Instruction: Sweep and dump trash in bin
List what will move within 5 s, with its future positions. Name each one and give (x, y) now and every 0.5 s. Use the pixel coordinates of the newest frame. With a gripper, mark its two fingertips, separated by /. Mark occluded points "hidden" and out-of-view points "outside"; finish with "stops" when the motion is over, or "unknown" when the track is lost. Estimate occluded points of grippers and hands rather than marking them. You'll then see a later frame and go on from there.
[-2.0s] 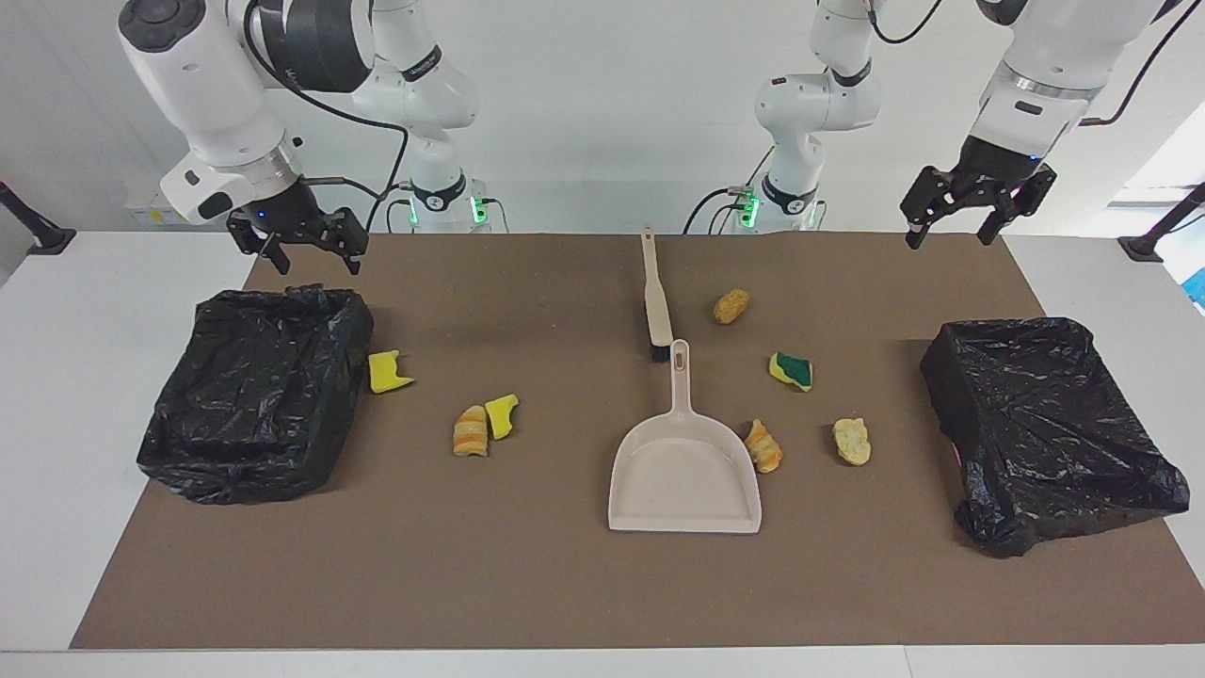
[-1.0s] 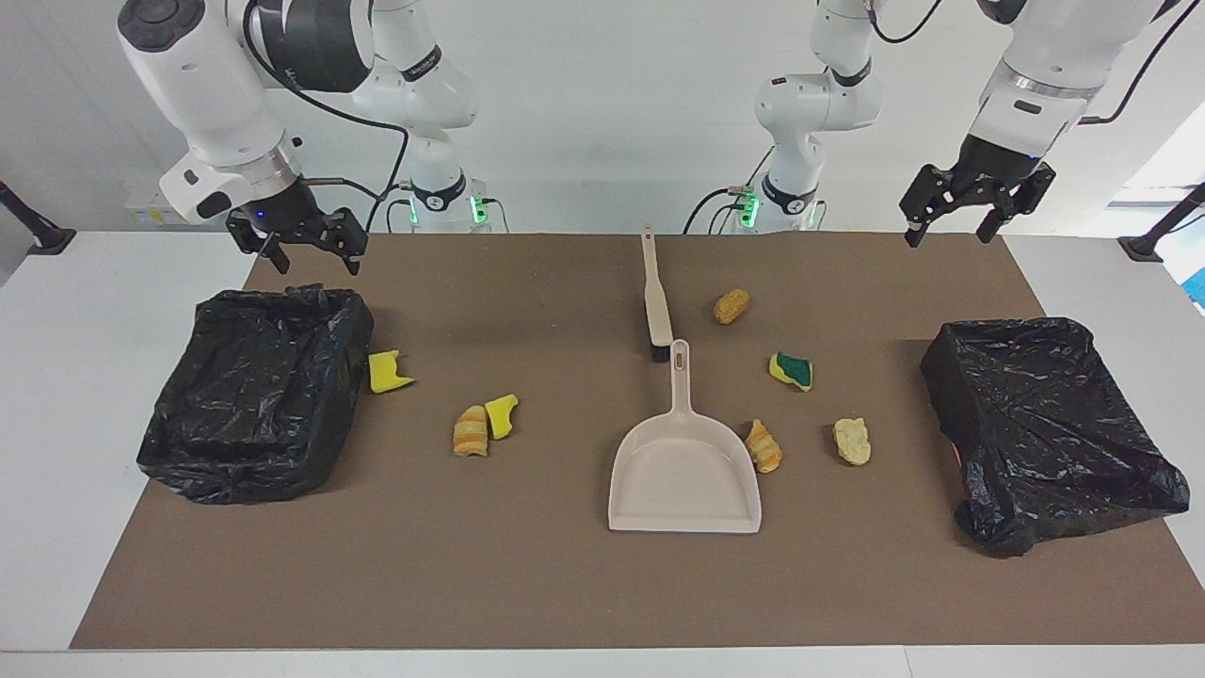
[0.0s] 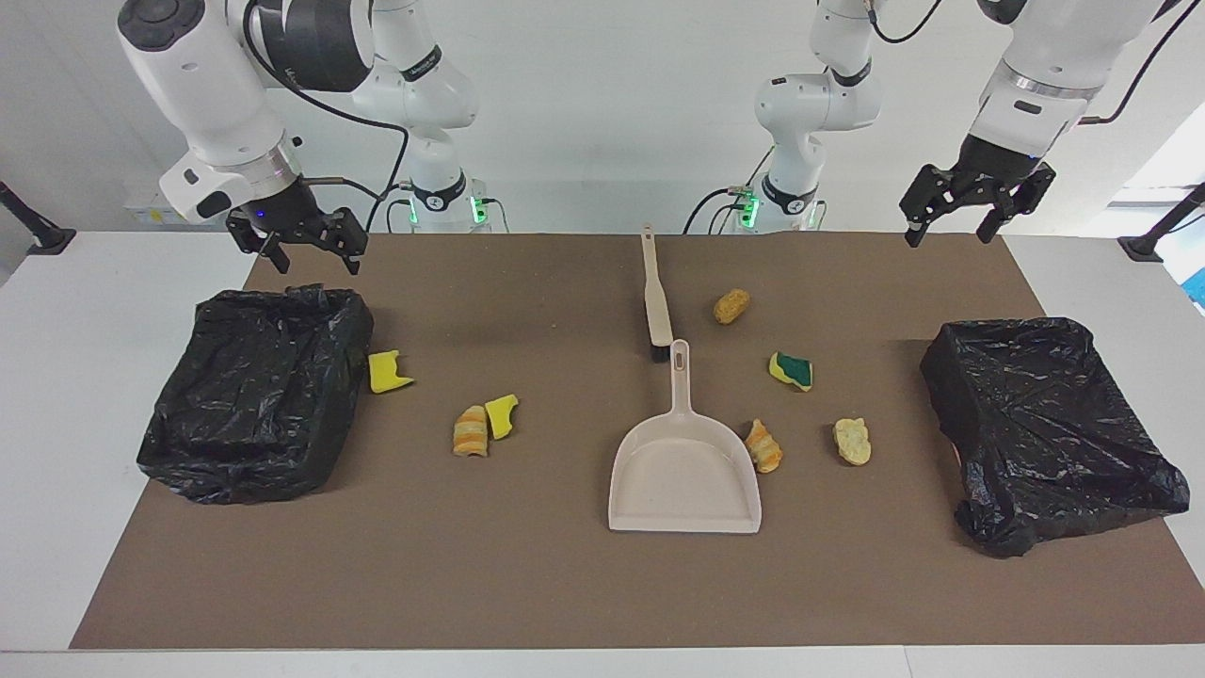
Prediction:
beige hand brush: (655, 301) (655, 301) (655, 301) (655, 301) (655, 301) (655, 301) (655, 301) (655, 301) (655, 301) (660, 298) (692, 291)
robot's left gripper: (915, 242)/(981, 237) (915, 242)/(981, 237) (915, 242)/(981, 237) (912, 242)/(979, 237) (864, 234)/(931, 235) (757, 225)/(817, 226) (666, 238)/(718, 238) (623, 263)/(668, 263) (633, 265)/(669, 265) (650, 265)/(662, 265) (675, 249)/(687, 248)
robot's right gripper: (288, 268)/(352, 269) (288, 267)/(352, 269) (288, 268)/(353, 269) (288, 268)/(353, 269) (288, 268)/(353, 269) (288, 268)/(353, 269) (296, 268)/(361, 269) (379, 311)/(441, 314) (457, 344)/(515, 351) (514, 370)/(571, 380) (528, 379)/(585, 388)

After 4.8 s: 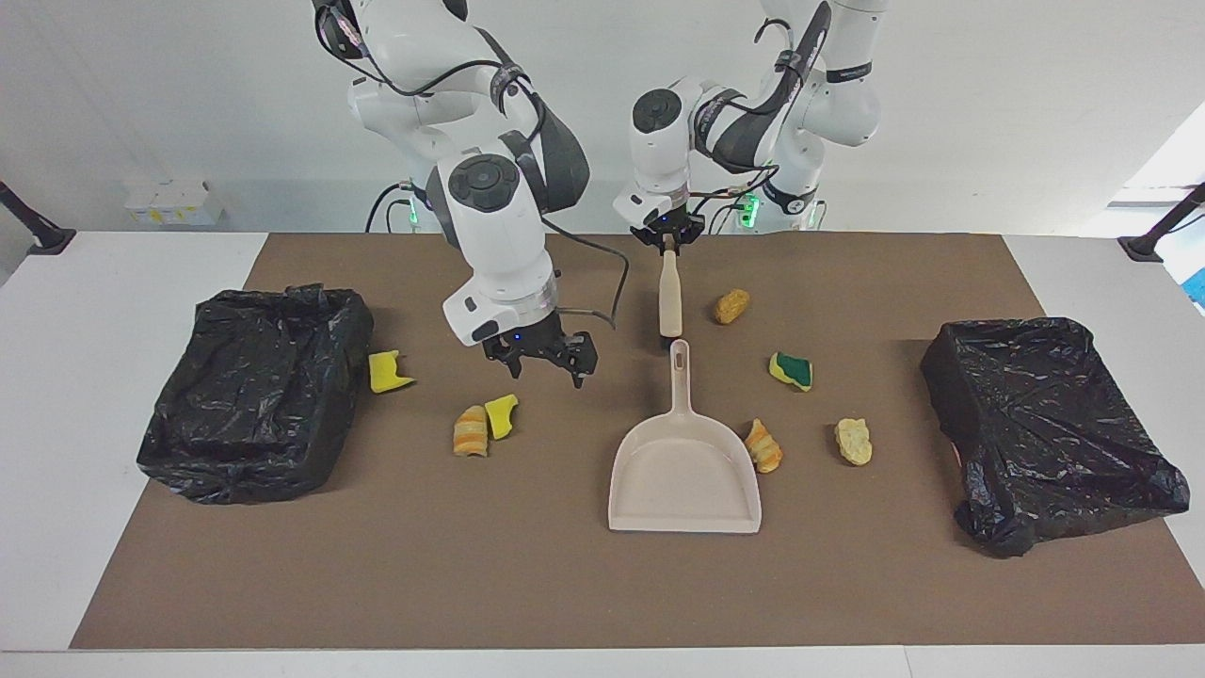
beige dustpan: (683, 463) (683, 463) (683, 463) (683, 463) (683, 463) (683, 465) (681, 467) (675, 470) (657, 445) (623, 395) (602, 379)
beige hand brush: (670, 290) (738, 293) (786, 303) (858, 367) (902, 423) (910, 451) (886, 442) (859, 427) (822, 388) (833, 419) (823, 436)
pale yellow bread chunk: (851, 441) (851, 441) (851, 441) (851, 441) (851, 441) (851, 441) (848, 438) (822, 425) (785, 399) stops
robot's left gripper: (662, 254)/(674, 253) (718, 240)/(731, 237) (787, 269)/(801, 266) (846, 324)/(861, 322) (895, 374)/(911, 375) (907, 399)/(923, 403) (902, 394)/(917, 400) (875, 376)/(888, 384) (850, 336)/(863, 344) (861, 369)/(874, 377) (861, 405)/(873, 415)
robot's right gripper: (519, 375)/(576, 384) (570, 386)/(625, 394) (628, 383)/(683, 383) (644, 383)/(696, 382) (648, 390)/(687, 389) (647, 391)/(683, 390) (651, 392)/(681, 391) (648, 394)/(665, 392) (612, 369)/(629, 364) (553, 341)/(566, 330) (535, 348)/(541, 333)

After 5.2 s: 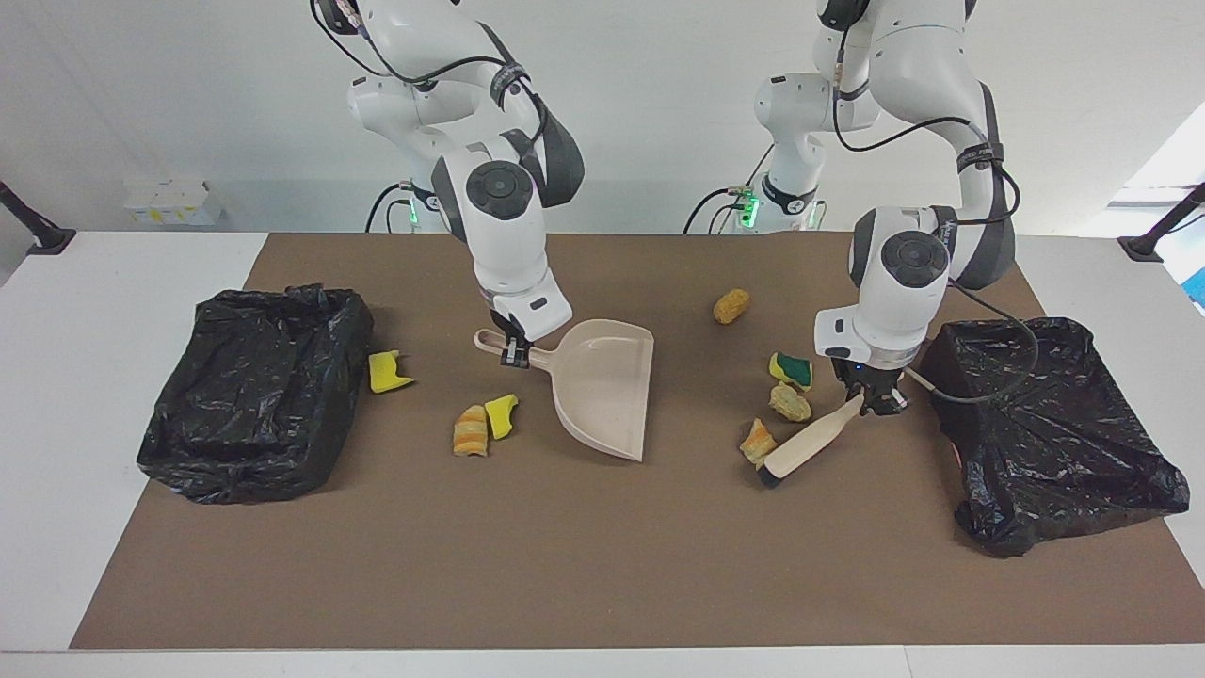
beige hand brush: (813, 439) (808, 413) (803, 391) (830, 354) (836, 339) (807, 366) (712, 358) (655, 349) (708, 379) (772, 417) (767, 418)
green and yellow sponge piece: (791, 371) (791, 371) (791, 369) (791, 371) (791, 371) (783, 382) (682, 374) (607, 365) stops
striped croissant piece: (759, 443) (751, 430) (740, 420) (740, 418) (740, 418) (740, 418) (710, 436) stops
pale yellow bread chunk: (789, 401) (785, 396) (774, 386) (772, 386) (772, 386) (766, 391) (687, 404) (621, 407) (631, 403) stops
robot's left gripper: (853, 402)/(865, 413) (848, 378)/(859, 388) (828, 343)/(841, 350) (835, 288)/(850, 288) (804, 296)/(816, 292) (777, 331)/(789, 327) (694, 318)/(707, 317) (628, 296)/(641, 298) (697, 328)/(711, 331) (799, 370)/(814, 373) (797, 375)/(811, 380)
robot's right gripper: (524, 364)/(529, 348) (515, 370)/(517, 355) (523, 374)/(525, 359) (529, 377)/(530, 363) (539, 378)/(540, 364) (543, 381)/(543, 367) stops

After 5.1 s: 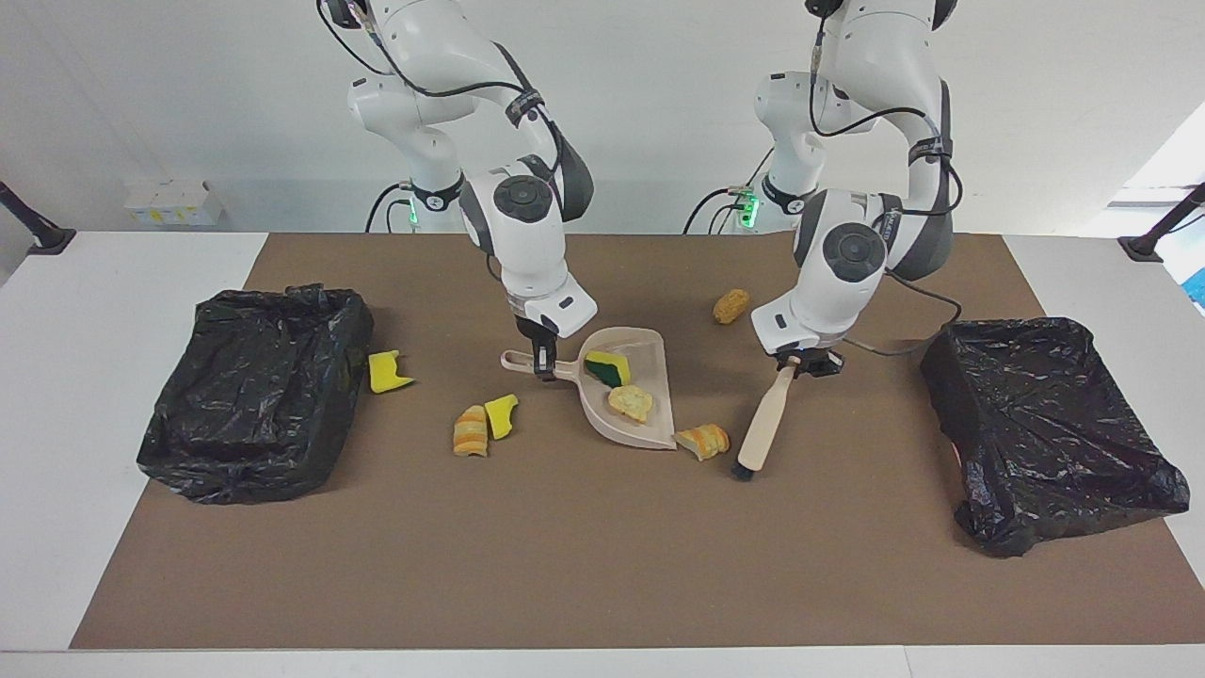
beige hand brush: (766, 418) (712, 377) (712, 359) (743, 314) (752, 287) (750, 274) (735, 290) (727, 312) (689, 350) (665, 353) (677, 321)
striped croissant piece: (702, 441) (661, 416) (657, 414) (655, 412) (655, 412) (655, 412) (655, 412) (655, 412) (654, 415) (653, 418) (662, 428)
brown oval nugget: (730, 305) (730, 305) (730, 305) (730, 305) (730, 305) (729, 307) (719, 317) (705, 333) (672, 368) (648, 376) (659, 385)
robot's left gripper: (781, 369)/(794, 375) (729, 324)/(740, 331) (718, 300)/(732, 304) (728, 261)/(741, 258) (728, 239)/(739, 232) (699, 240)/(708, 231) (689, 265)/(697, 256) (674, 304)/(681, 296) (647, 323)/(656, 318) (636, 309)/(648, 309) (665, 265)/(679, 266)

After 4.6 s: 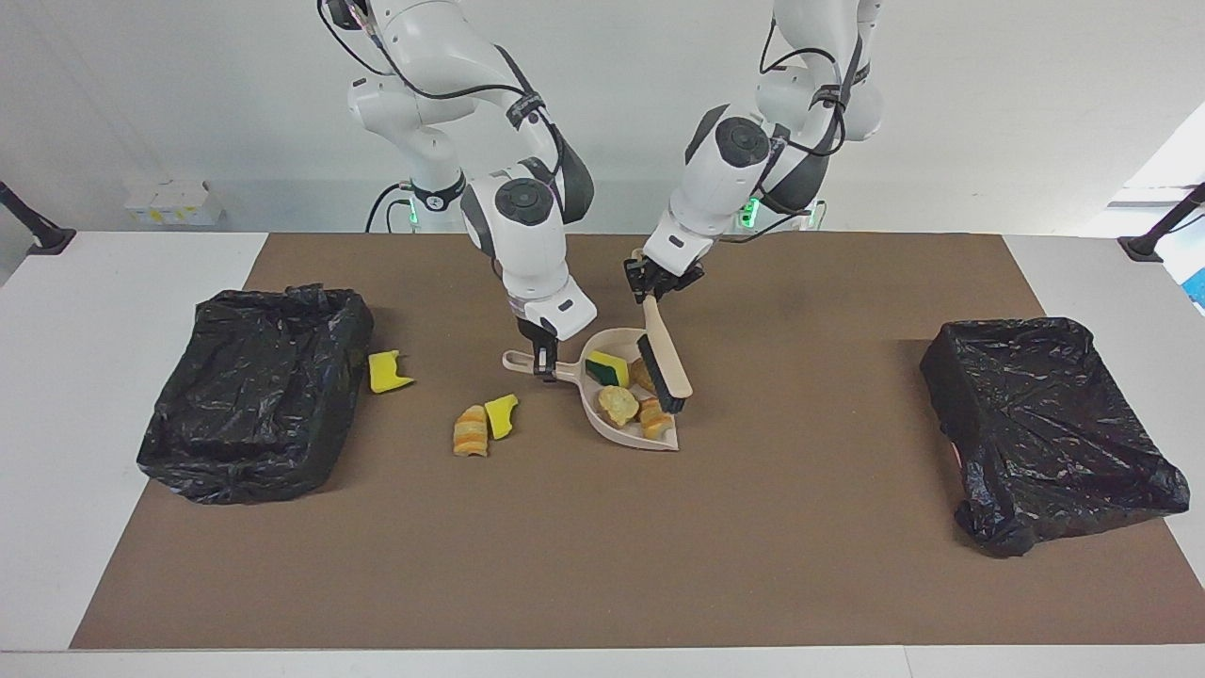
beige dustpan: (619, 386) (631, 397) (618, 402) (552, 395) (483, 391) (378, 365) (263, 334) (195, 335) (174, 331) (164, 295) (164, 283)
beige hand brush: (661, 350) (682, 311) (684, 293) (662, 275) (654, 271) stops
green and yellow sponge piece: (606, 369) (623, 379) (608, 382) (542, 376) (472, 373) (367, 347) (254, 316) (200, 315) (208, 316) (220, 292) (236, 314)
striped croissant piece: (653, 418) (665, 431) (651, 438) (589, 431) (520, 426) (413, 401) (298, 370) (266, 386) stops
pale yellow bread chunk: (618, 405) (629, 415) (613, 421) (548, 417) (478, 416) (371, 390) (254, 357) (200, 361) (214, 384) (215, 397) (214, 398)
brown oval nugget: (644, 375) (663, 388) (651, 391) (589, 382) (520, 376) (416, 351) (304, 323) (275, 341) (293, 328) stops
robot's left gripper: (638, 302)/(650, 301) (669, 255)/(682, 256) (674, 245)/(687, 246) (648, 231)/(661, 230) (640, 233)/(652, 232) (640, 233)/(651, 232) (640, 234)/(652, 233) (640, 236)/(652, 235) (643, 238)/(654, 238) stops
robot's right gripper: (549, 381)/(551, 367) (561, 387)/(563, 373) (544, 390)/(548, 375) (475, 388)/(479, 372) (382, 393)/(387, 377) (285, 368)/(290, 352) (156, 327)/(164, 311) (76, 296)/(87, 280) (77, 291)/(90, 275) (60, 233)/(72, 215) (89, 219)/(101, 202)

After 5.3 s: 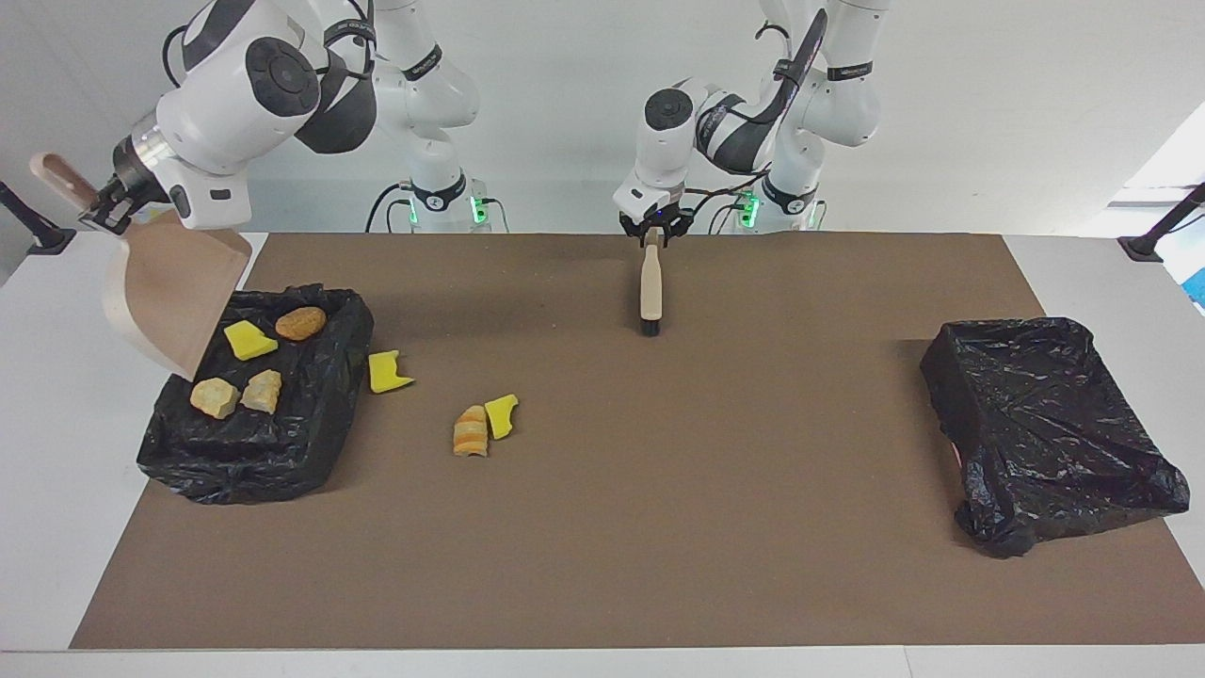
beige dustpan: (166, 283) (308, 330) (361, 361) (443, 390) (513, 418) (622, 457) (653, 480) stops
robot's left gripper: (636, 250)/(664, 250) (654, 259)/(704, 259) (744, 231)/(803, 236) (811, 210)/(877, 218) (834, 209)/(901, 216) (866, 213)/(935, 217) (898, 234)/(969, 239) (899, 223)/(971, 229) (891, 217)/(962, 222) (917, 214)/(986, 216) (917, 214)/(986, 216)
robot's right gripper: (119, 233)/(131, 216) (226, 267)/(242, 254) (300, 273)/(321, 267) (432, 310)/(452, 307) (559, 351)/(578, 350) (632, 394)/(649, 395) (635, 398)/(673, 397) (622, 369)/(676, 369) (603, 302)/(656, 303) (624, 267)/(673, 269) (630, 253)/(673, 257)

